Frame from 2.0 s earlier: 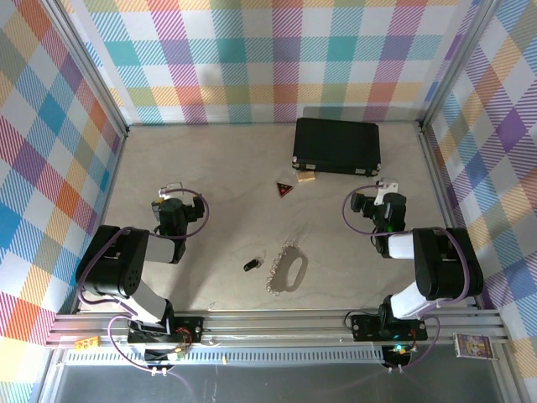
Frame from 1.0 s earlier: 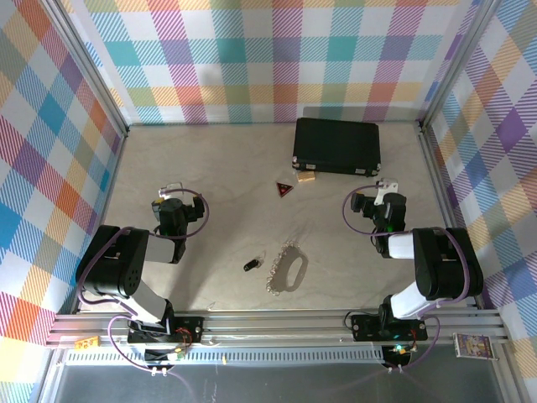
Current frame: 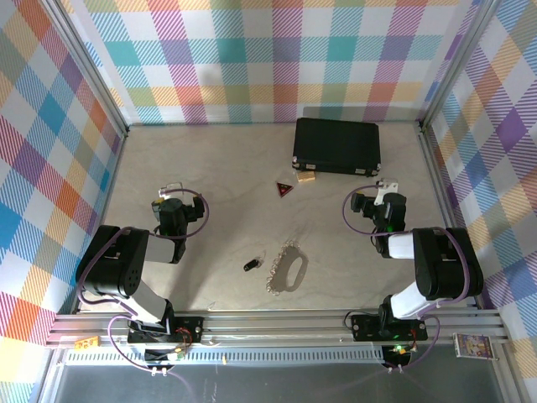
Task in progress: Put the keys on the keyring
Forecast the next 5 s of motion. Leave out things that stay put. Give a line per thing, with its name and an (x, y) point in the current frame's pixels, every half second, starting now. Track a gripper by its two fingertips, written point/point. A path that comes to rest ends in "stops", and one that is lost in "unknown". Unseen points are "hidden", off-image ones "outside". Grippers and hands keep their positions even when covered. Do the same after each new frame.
robot's left gripper: (165, 199)/(193, 195) (165, 199)/(193, 195) (164, 199)/(193, 195) (173, 188)/(201, 181) (213, 220)/(239, 217) (242, 260)/(260, 264) (261, 260)/(277, 264) (270, 261)/(282, 263) (270, 270)/(279, 270) (270, 273)/(278, 272) (270, 275)/(277, 274)
robot's right gripper: (359, 192)/(387, 195) (359, 192)/(387, 195) (358, 190)/(386, 192) (361, 177)/(389, 185) (327, 214)/(355, 218) (319, 232)/(344, 238) (314, 233)/(335, 238) (304, 238)/(318, 241) (295, 243)/(304, 243) (294, 244)/(301, 243) (294, 246)/(300, 245)

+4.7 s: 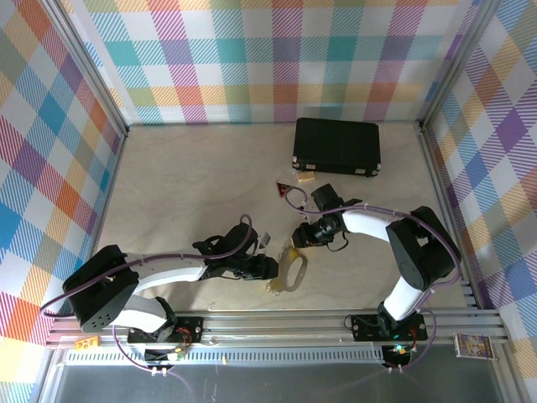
robot's left gripper: (270, 273)/(278, 272) (269, 277)/(276, 276) (270, 277)/(276, 276) (270, 277)/(276, 276) (268, 276)/(274, 275) (257, 264)/(264, 264) (254, 262)/(261, 262) (253, 262)/(260, 261) (253, 264)/(260, 263) (253, 263)/(259, 263) (253, 258)/(257, 258)
robot's right gripper: (294, 245)/(301, 244) (292, 246)/(298, 245) (291, 248)/(296, 247) (291, 251)/(298, 247) (289, 248)/(296, 242) (294, 253)/(300, 248) (296, 254)/(301, 249) (293, 255)/(298, 249) (291, 254)/(296, 248) (293, 251)/(295, 249) (289, 247)/(289, 246)

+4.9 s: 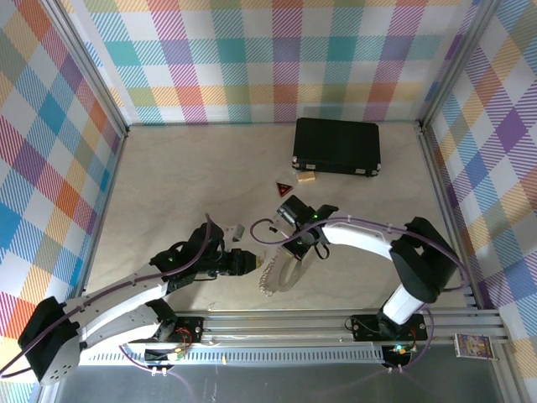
metal keyring plate with rings: (282, 269) (261, 257) (253, 254) (256, 255) (259, 260) (258, 264) (252, 263) (250, 262) stops
robot's left gripper: (252, 261)/(257, 261) (253, 237)/(257, 239) (250, 219)/(259, 236) (246, 237)/(258, 253) (255, 247)/(258, 252) (257, 252)/(257, 253) (250, 253)/(251, 253) (248, 249)/(248, 250) stops
robot's right gripper: (292, 247)/(292, 247) (280, 241)/(281, 241) (275, 230)/(275, 229) (276, 232)/(277, 232) (276, 236)/(276, 235) (278, 241)/(279, 234) (282, 241)/(284, 226) (277, 250)/(279, 239) (270, 245)/(272, 236) (271, 239)/(271, 238) (273, 243)/(275, 237)

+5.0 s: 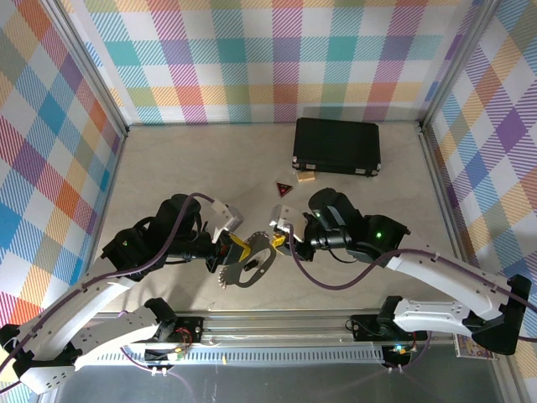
robot's right gripper: (273, 243)/(275, 237) (274, 246)/(275, 239) (270, 246)/(272, 238) (271, 240)/(271, 239) (268, 243)/(269, 239) (269, 242)/(269, 241) (275, 236)/(275, 235) (278, 248)/(280, 234) (275, 255)/(277, 242) (269, 253)/(271, 243) (270, 246)/(270, 244)

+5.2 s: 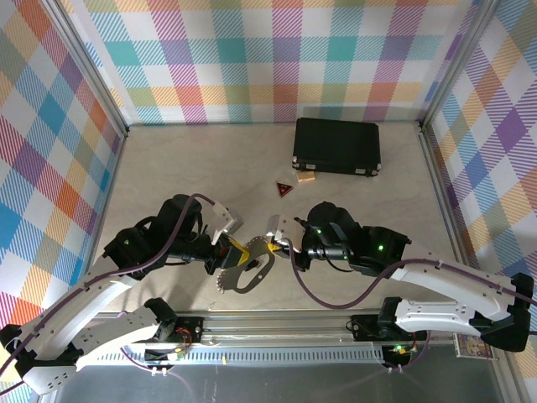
metal keyring plate with rings: (246, 264) (246, 266) (248, 270) (250, 271) (254, 243) (259, 210) (261, 202) (263, 200) stops
robot's left gripper: (246, 254)/(246, 255) (246, 255)/(246, 255) (248, 259)/(249, 259) (250, 259)/(250, 260) (258, 242)/(259, 242) (251, 201)/(251, 201) (251, 194)/(251, 194) (252, 192)/(253, 191) stops
robot's right gripper: (271, 244)/(271, 243) (273, 241)/(273, 240) (274, 248)/(274, 244) (274, 253)/(275, 246) (280, 254)/(285, 235) (274, 253)/(280, 237) (268, 250)/(272, 239) (264, 246)/(268, 236) (264, 242)/(268, 234) (266, 237)/(268, 234) (268, 239)/(270, 234)

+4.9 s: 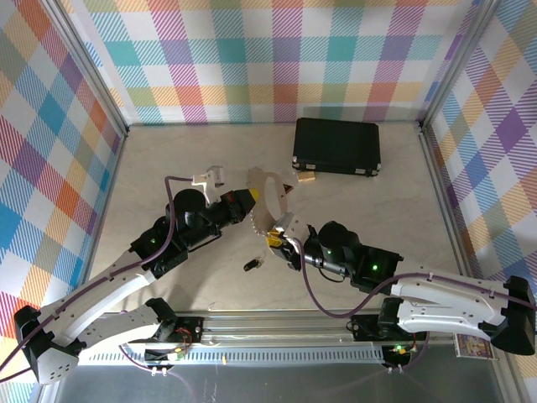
metal keyring plate with rings: (267, 201) (267, 202) (267, 202) (268, 203) (272, 215) (280, 239) (284, 258) (273, 254) (270, 251) (273, 251) (276, 250)
robot's left gripper: (255, 193)/(256, 193) (256, 194)/(256, 194) (256, 194)/(256, 194) (257, 197)/(257, 197) (256, 197)/(256, 197) (251, 206)/(260, 204) (246, 225)/(257, 234) (261, 221)/(266, 238) (269, 220)/(272, 236) (273, 225)/(274, 238) (275, 231)/(275, 234)
robot's right gripper: (267, 239)/(270, 234) (268, 239)/(271, 234) (270, 240)/(272, 235) (268, 240)/(270, 236) (272, 237)/(272, 236) (281, 233)/(281, 233) (280, 231)/(280, 230) (281, 230)/(281, 229) (280, 237)/(280, 236) stops

